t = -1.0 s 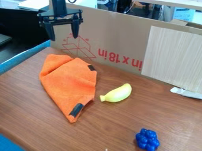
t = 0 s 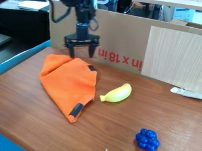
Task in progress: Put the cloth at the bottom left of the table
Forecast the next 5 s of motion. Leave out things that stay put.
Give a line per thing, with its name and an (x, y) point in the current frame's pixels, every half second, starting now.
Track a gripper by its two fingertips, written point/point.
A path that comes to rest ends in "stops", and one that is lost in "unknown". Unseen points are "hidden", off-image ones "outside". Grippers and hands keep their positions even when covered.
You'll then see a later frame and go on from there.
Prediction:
orange cloth: (69, 83) (69, 83) (69, 83) (69, 83) (69, 83) (69, 83) (70, 82) (69, 79) (49, 89) (27, 94) (9, 97)
black robot gripper: (72, 58)/(91, 57) (84, 64)/(102, 64) (86, 67)/(104, 67) (87, 70)/(104, 70) (85, 72)/(100, 72) (87, 74)/(96, 74) (87, 65)/(92, 64) (62, 52)/(68, 50) (27, 62)/(35, 60) outside outside

